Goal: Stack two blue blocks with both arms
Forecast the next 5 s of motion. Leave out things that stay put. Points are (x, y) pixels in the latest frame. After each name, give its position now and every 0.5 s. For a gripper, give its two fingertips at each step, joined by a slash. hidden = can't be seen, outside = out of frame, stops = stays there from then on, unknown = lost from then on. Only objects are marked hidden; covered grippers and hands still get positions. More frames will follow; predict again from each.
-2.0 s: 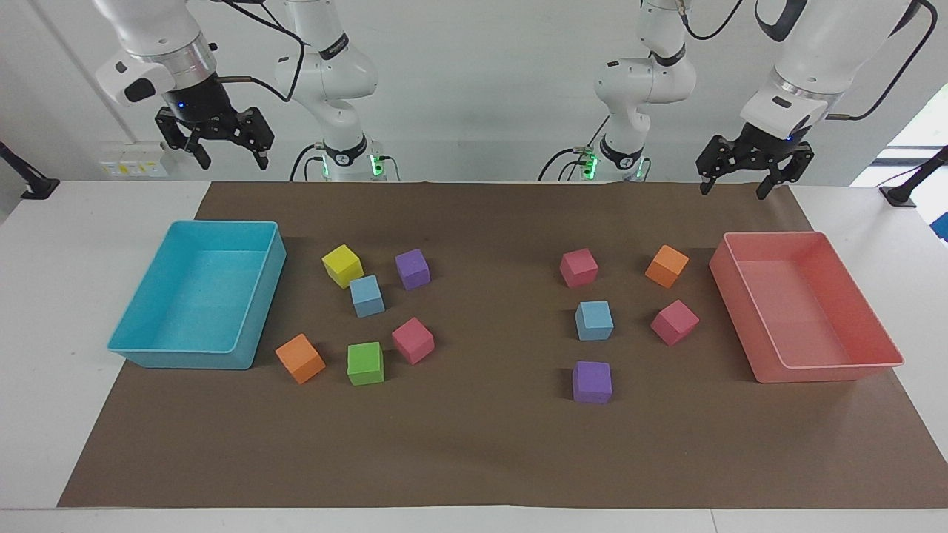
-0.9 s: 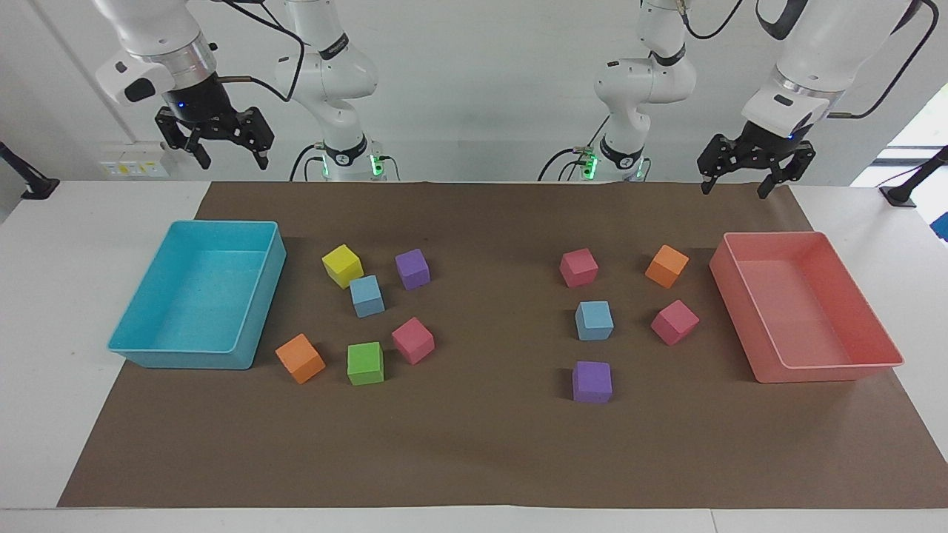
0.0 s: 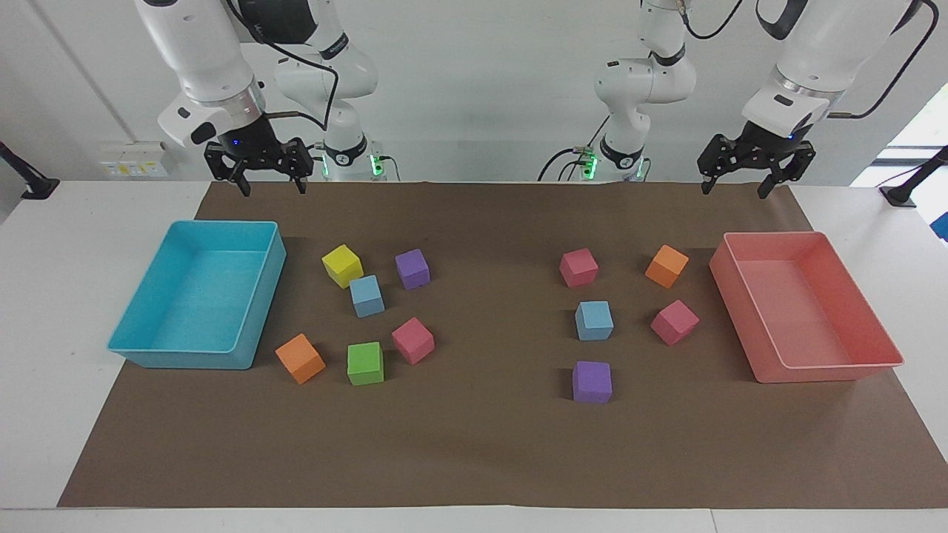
blue block: (367, 296) (367, 296) (367, 296) (367, 296) (367, 296) (367, 296) (367, 296) (367, 296) (367, 298) (367, 294) (364, 273)
robot's left gripper: (709, 190)/(761, 194) (709, 190)/(761, 194) (711, 189)/(763, 193) (727, 196)/(780, 199) stops
robot's right gripper: (249, 191)/(300, 189) (271, 217)/(320, 213) (295, 234)/(343, 226) (313, 261)/(357, 248) (334, 276)/(374, 262) (344, 297)/(382, 283) (352, 298)/(388, 284) (347, 298)/(382, 284) (354, 298)/(377, 289) (354, 295)/(376, 287) (349, 268)/(374, 262)

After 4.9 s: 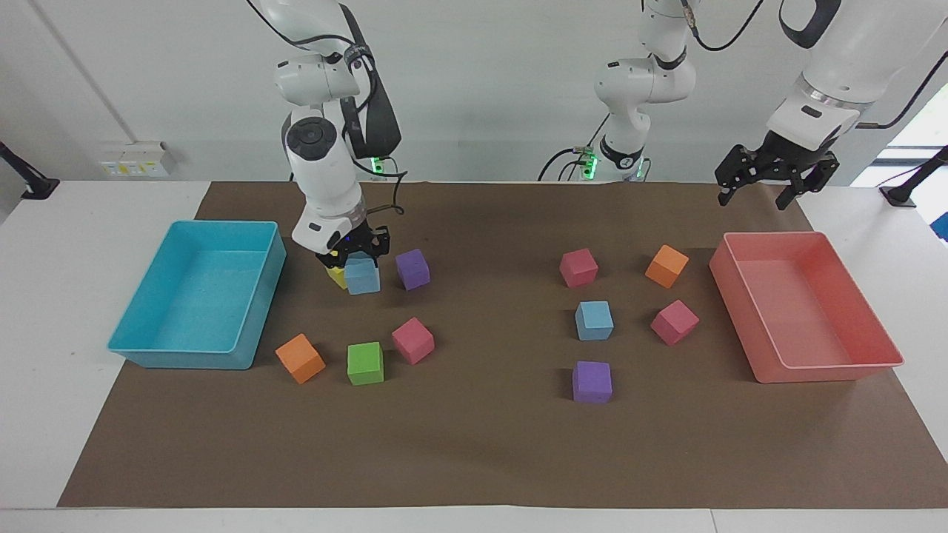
blue block: (361, 274) (382, 268) (431, 274) (476, 280) (500, 288) (506, 297) stops
robot's right gripper: (349, 271)/(373, 265) (370, 262)/(395, 257) (419, 269)/(444, 265) (462, 277)/(487, 274) (487, 285)/(511, 283) (493, 296)/(516, 294) (494, 298)/(517, 296) (492, 298)/(513, 294) (490, 298)/(513, 294) (481, 296)/(520, 289) (462, 290)/(505, 285)

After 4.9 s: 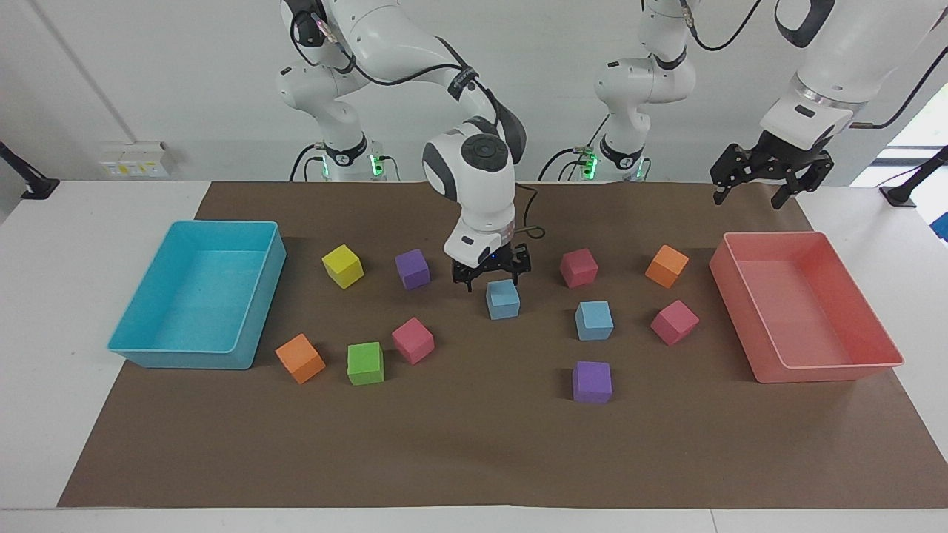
blue block: (594, 320) (594, 320) (594, 320) (594, 320) (594, 320) (594, 320) (594, 320) (594, 320) (596, 321) (590, 317) (562, 308)
robot's left gripper: (721, 200)/(775, 204) (712, 200)/(765, 203) (671, 227)/(723, 229) (624, 271)/(672, 272) (589, 309)/(632, 309) (581, 314)/(622, 312) (579, 319)/(618, 316) (572, 320)/(610, 317) (584, 324)/(608, 322) (581, 322)/(605, 321) (548, 310)/(572, 306)
robot's right gripper: (471, 290)/(512, 284) (453, 294)/(495, 286) (450, 299)/(488, 288) (458, 301)/(480, 294) (473, 298)/(473, 298) stops

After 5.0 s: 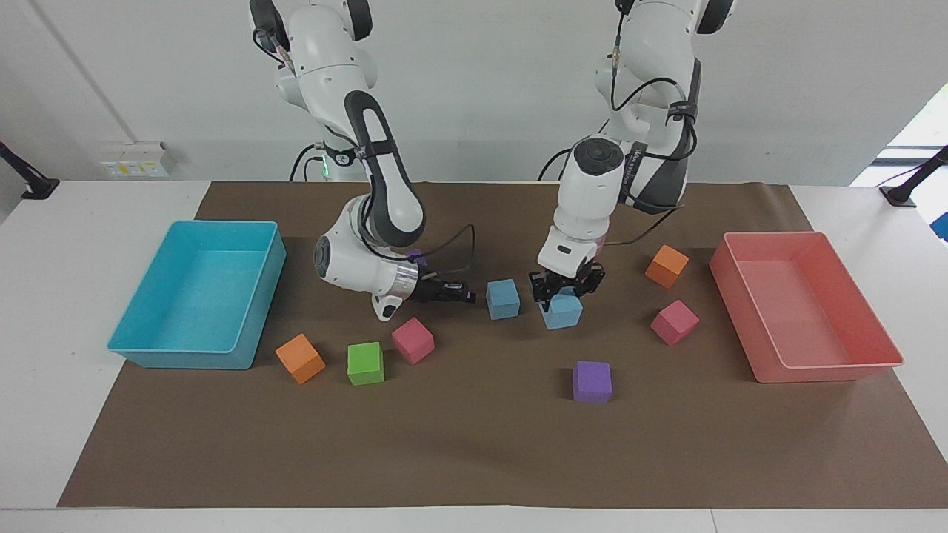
blue block: (561, 308) (524, 293) (513, 288) (505, 284) stops
robot's left gripper: (547, 310)/(571, 305) (509, 296)/(533, 292) (493, 289)/(517, 286) (492, 287)/(516, 283) (492, 287)/(516, 283) (492, 287)/(516, 283) (493, 287)/(516, 283) (492, 287)/(516, 283) (491, 287)/(518, 282) (485, 286)/(524, 279) (488, 277)/(529, 271)

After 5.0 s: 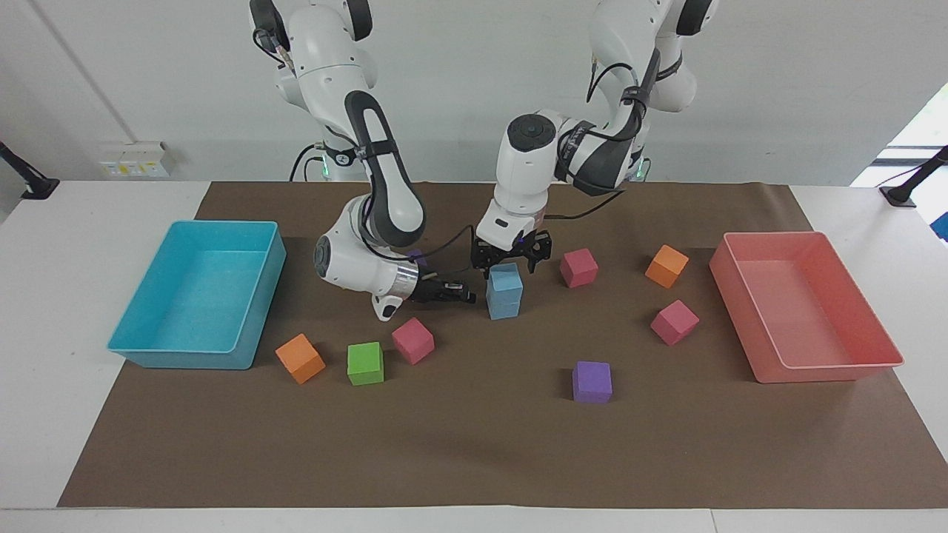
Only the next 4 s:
robot's left gripper: (489, 276)/(530, 271) (533, 251)/(577, 246) (607, 240)/(654, 238) (698, 235)/(749, 236) (746, 198)/(799, 202) (750, 191)/(804, 194) (750, 190)/(803, 193) (744, 189)/(797, 192) (737, 189)/(790, 192)
robot's right gripper: (473, 300)/(473, 300) (473, 300)/(473, 300) (472, 299)/(473, 299) (450, 296)/(467, 292) (396, 286)/(436, 279) (339, 280)/(388, 274) (287, 239)/(339, 236) (237, 197)/(289, 199) (235, 182)/(286, 184)

